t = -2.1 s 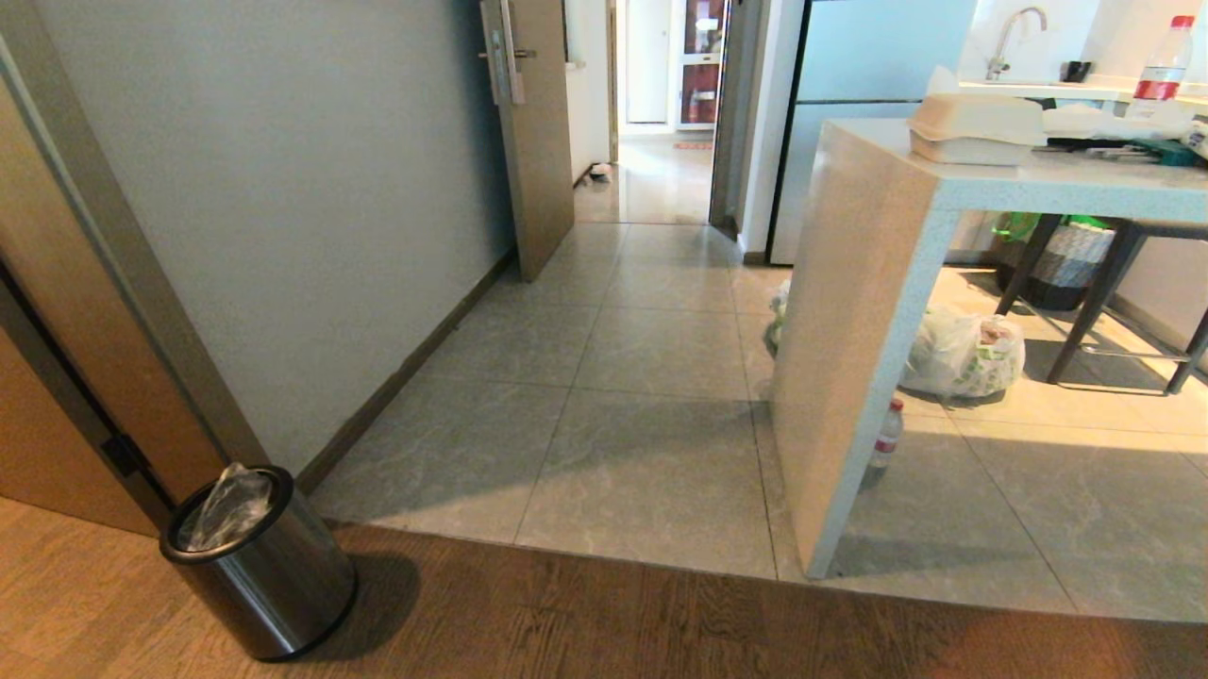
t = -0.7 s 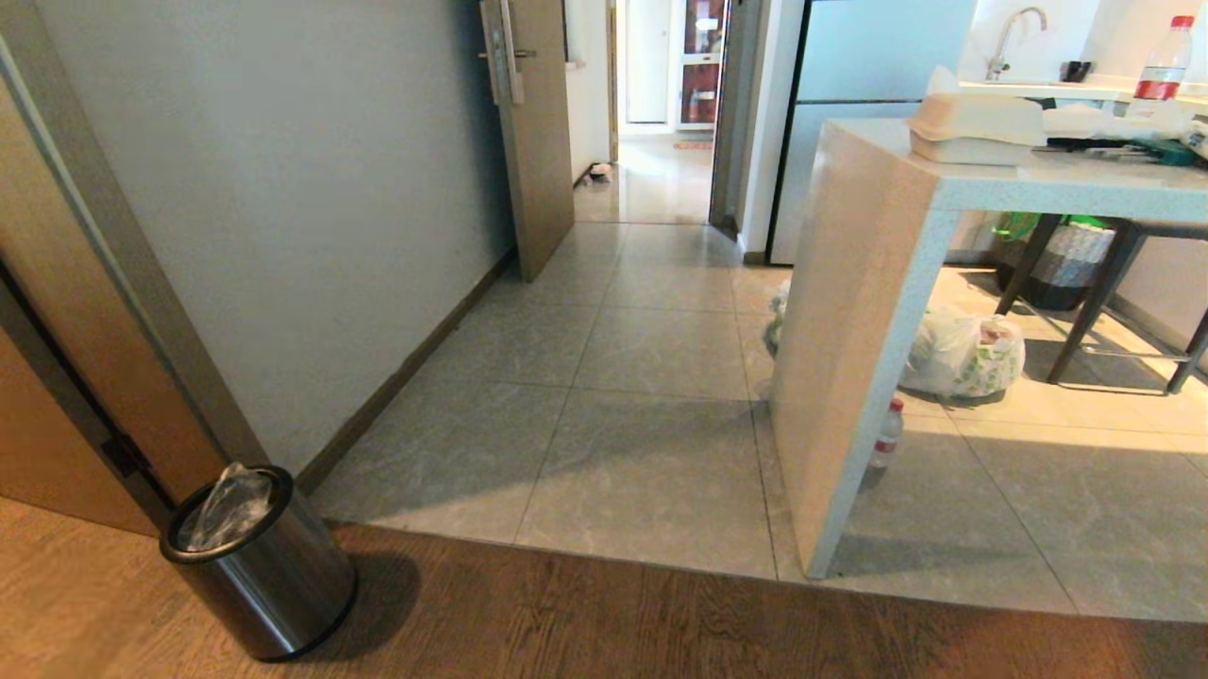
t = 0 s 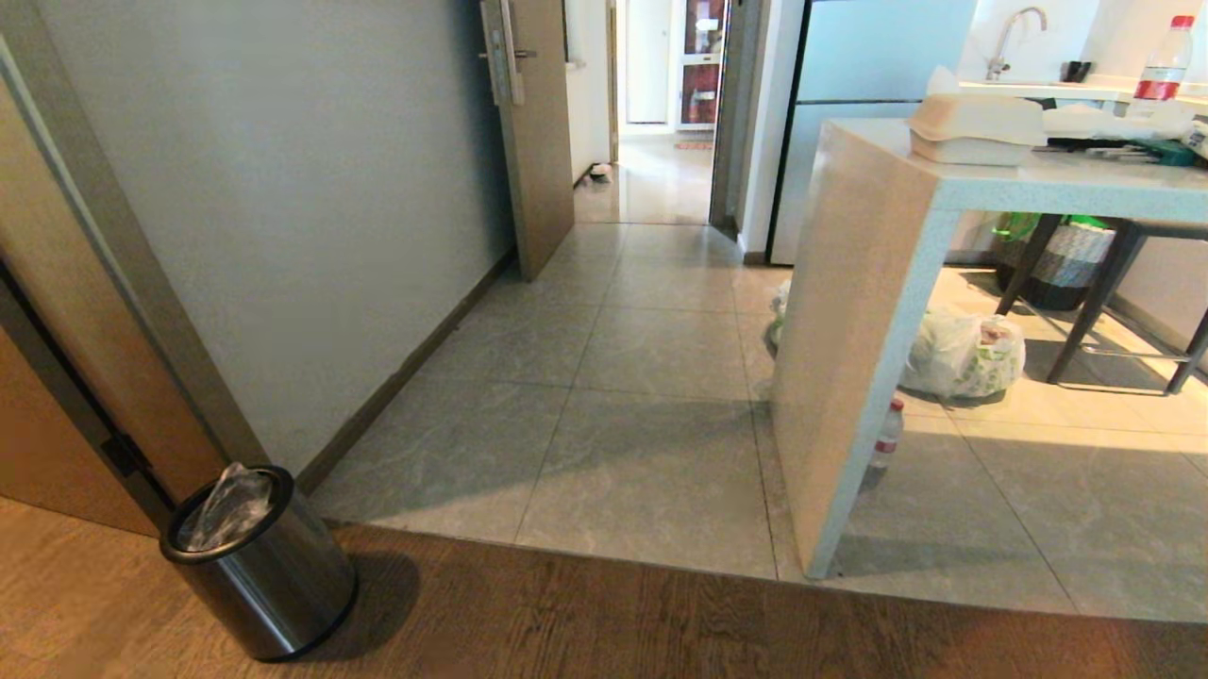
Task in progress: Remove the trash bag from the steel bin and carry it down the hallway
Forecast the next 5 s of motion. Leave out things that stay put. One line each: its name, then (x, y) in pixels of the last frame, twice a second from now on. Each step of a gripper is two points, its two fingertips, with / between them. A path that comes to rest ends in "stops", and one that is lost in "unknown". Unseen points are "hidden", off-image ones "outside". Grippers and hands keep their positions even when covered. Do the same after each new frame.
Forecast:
steel bin outer shell with black rim: (259, 564) (368, 512) (501, 465) (579, 452) (584, 459) (589, 467) (589, 500) (589, 540) (587, 568) stops
steel inner bin with black base: (262, 570) (371, 517) (503, 471) (581, 457) (585, 465) (589, 473) (591, 505) (590, 546) (589, 573) stops
clear plastic trash bag: (230, 511) (346, 460) (490, 414) (576, 400) (581, 407) (587, 414) (585, 447) (587, 488) (587, 517) stops

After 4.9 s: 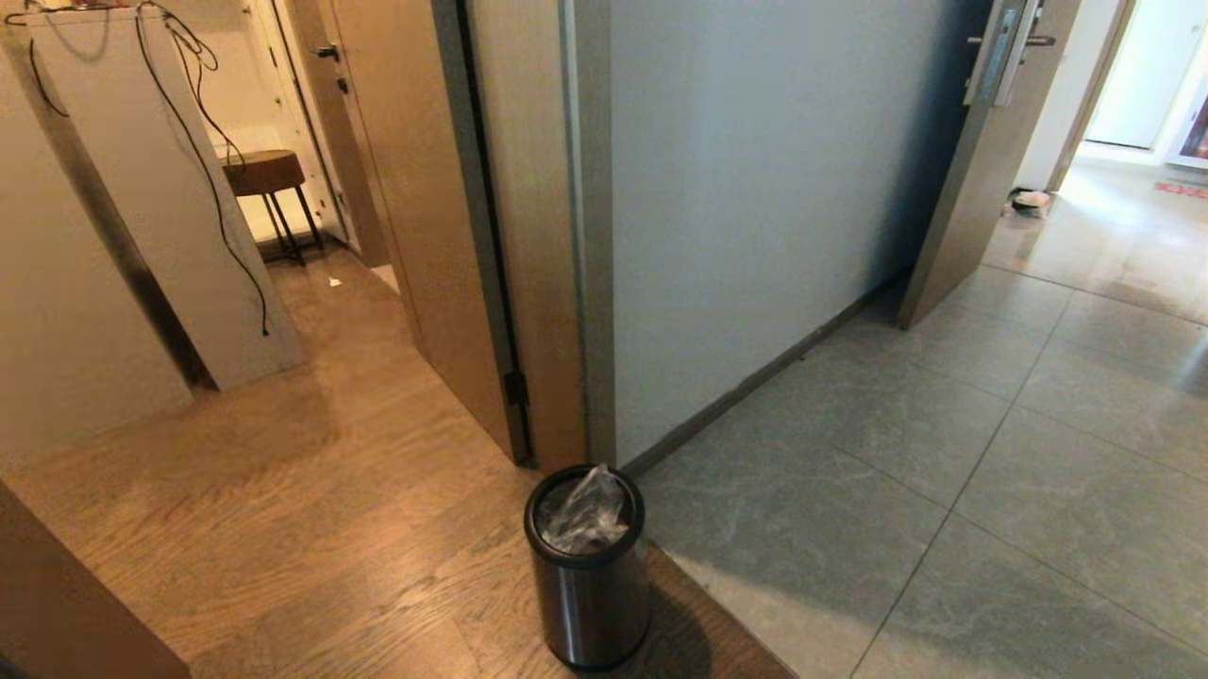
steel bin outer shell with black rim: (587, 568) (585, 539) (583, 511) (581, 485) (579, 465) (581, 462) (607, 462) (663, 460) stops
steel inner bin with black base: (589, 573) (587, 545) (585, 517) (583, 491) (581, 471) (583, 468) (608, 467) (661, 466) stops
clear plastic trash bag: (587, 513) (585, 493) (583, 471) (581, 450) (579, 435) (582, 433) (609, 432) (666, 432) stops

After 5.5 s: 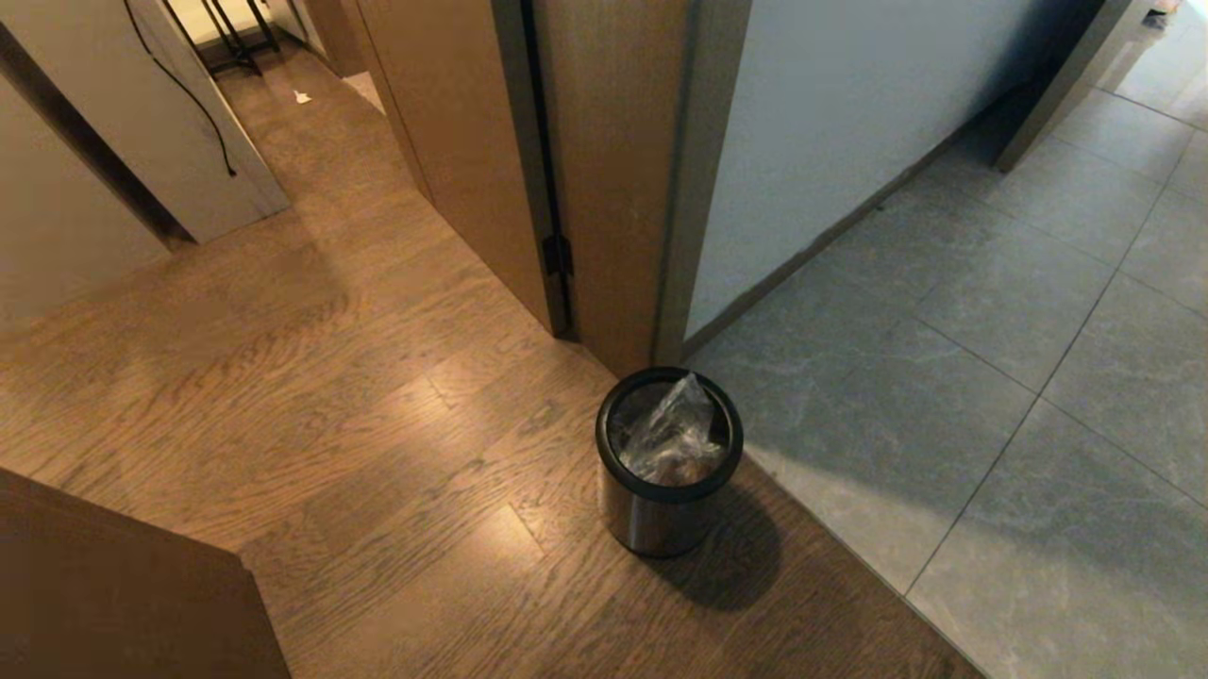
robot's right gripper: outside outside (1089, 443)/(1089, 442) (867, 507)/(869, 507) (775, 471)/(776, 470) (700, 447)/(702, 446) (705, 464)/(709, 462) (699, 463)/(741, 445) (683, 455)/(740, 433) (707, 439)/(773, 415) (708, 438)/(775, 415)

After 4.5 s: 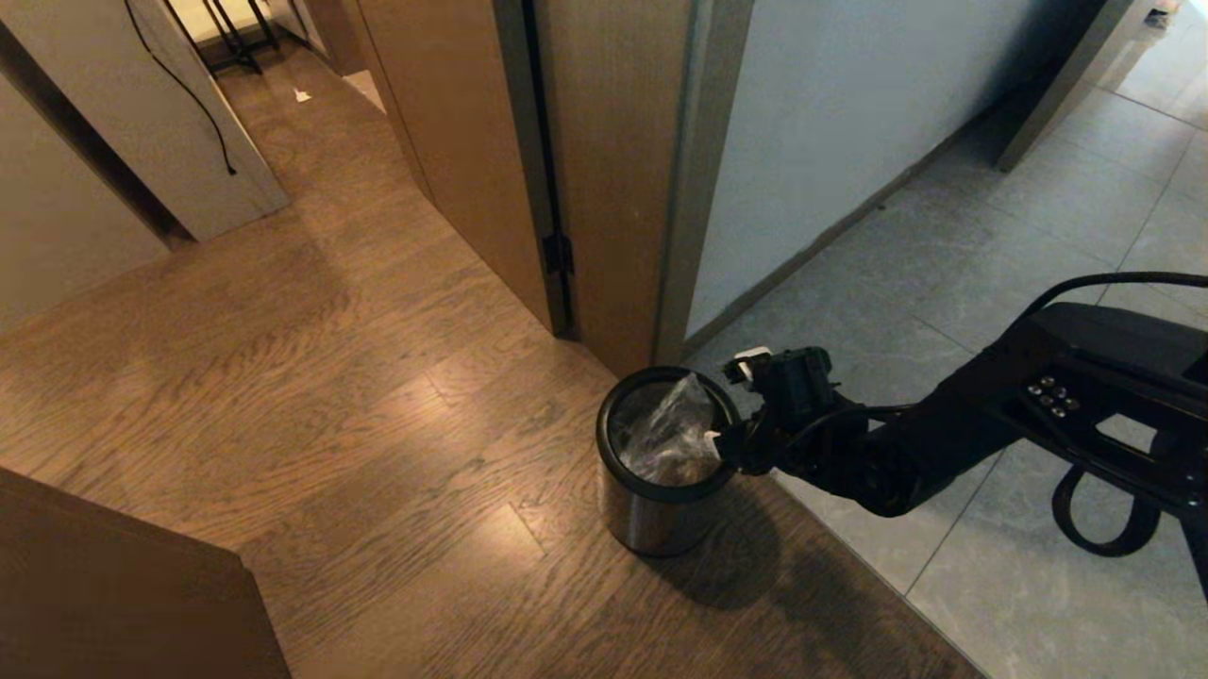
robot's right gripper: (709, 438)/(775, 415) (708, 438)/(775, 416) (709, 442)/(774, 416) (708, 443)/(772, 418) (718, 439)/(753, 425) (727, 428)/(745, 421) (732, 412)/(745, 407) (731, 412)/(744, 408) (738, 385)/(739, 385) (736, 392)/(751, 386) (727, 423)/(773, 404)

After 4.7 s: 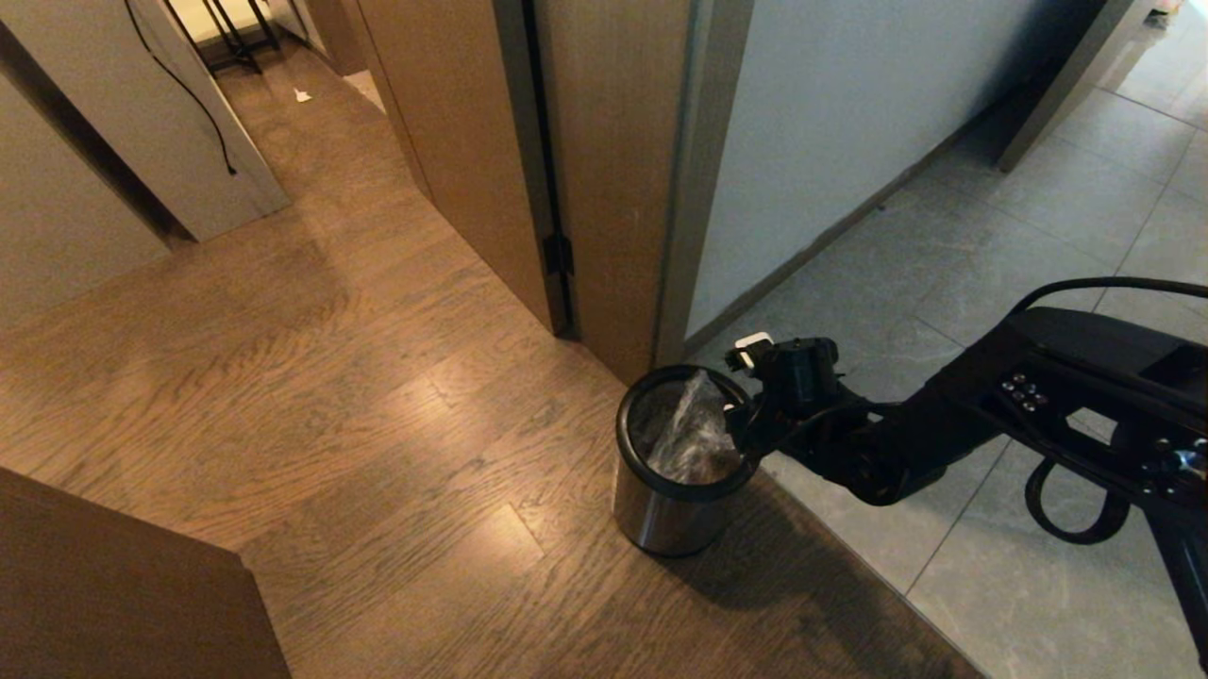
steel bin outer shell with black rim: (685, 458) (685, 458) (685, 458) (685, 458) (687, 459) (689, 460) (691, 461) (699, 454) (709, 438) (719, 419) (736, 393)
steel inner bin with black base: (681, 464) (681, 464) (681, 464) (682, 464) (683, 465) (685, 466) (687, 467) (693, 465) (698, 462) (703, 459) (710, 453)
clear plastic trash bag: (695, 434) (695, 434) (695, 434) (695, 434) (698, 437) (700, 439) (702, 440) (711, 435) (721, 423) (724, 416) (728, 411)
robot's right gripper: (731, 407)/(765, 394) (724, 427)/(777, 405) (725, 432)/(784, 407) (726, 422)/(788, 397) (724, 419)/(786, 394) (731, 419)/(785, 396) (747, 414)/(762, 407) (752, 397)/(766, 391) (760, 374)/(775, 369) (770, 353)/(786, 347) (791, 325)/(808, 318)

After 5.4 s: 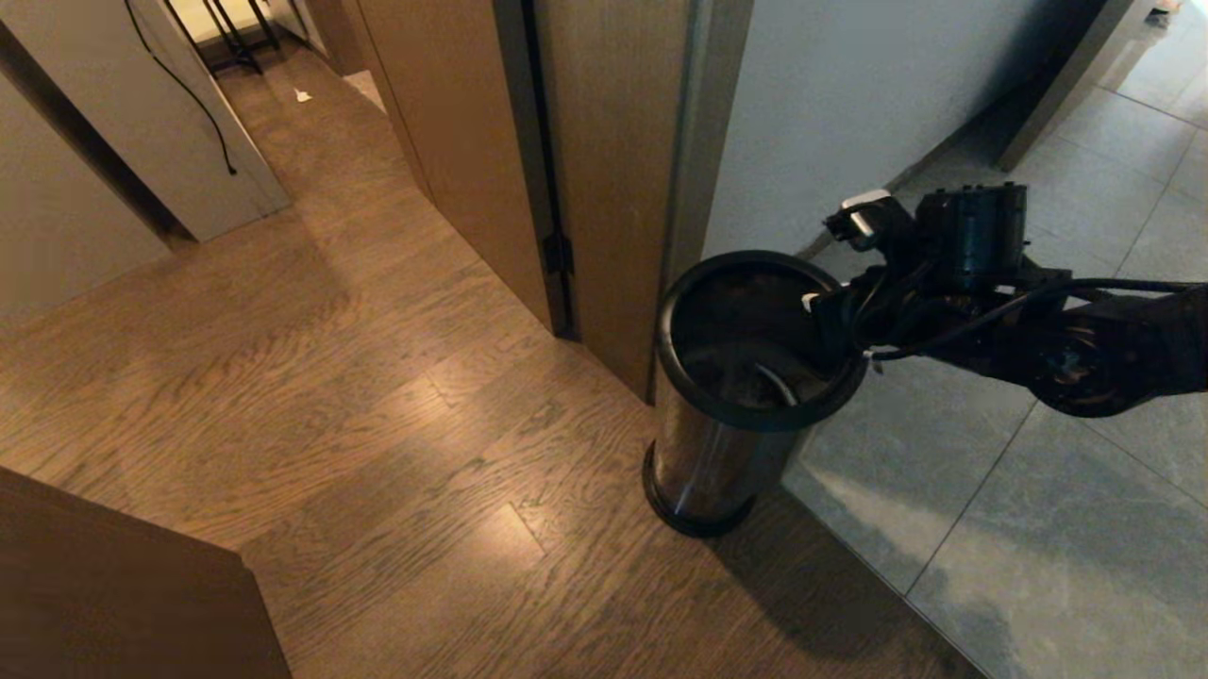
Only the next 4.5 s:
steel bin outer shell with black rim: (751, 372) (790, 334) (834, 298) (882, 266) (866, 273) (850, 280) (833, 297) (814, 336) (797, 356) (789, 371)
clear plastic trash bag: (730, 407) (727, 410) (725, 411) (727, 409) (725, 412) (724, 415) (723, 417) (719, 417) (703, 417) (699, 418)
robot's right gripper: (812, 290)/(831, 283) (848, 248)/(869, 241) (902, 202)/(926, 195) (968, 176)/(993, 171) (971, 176)/(994, 173) (936, 197)/(956, 195) (893, 230)/(910, 229) (865, 277)/(881, 277) (847, 304)/(861, 304) (838, 324)/(852, 324)

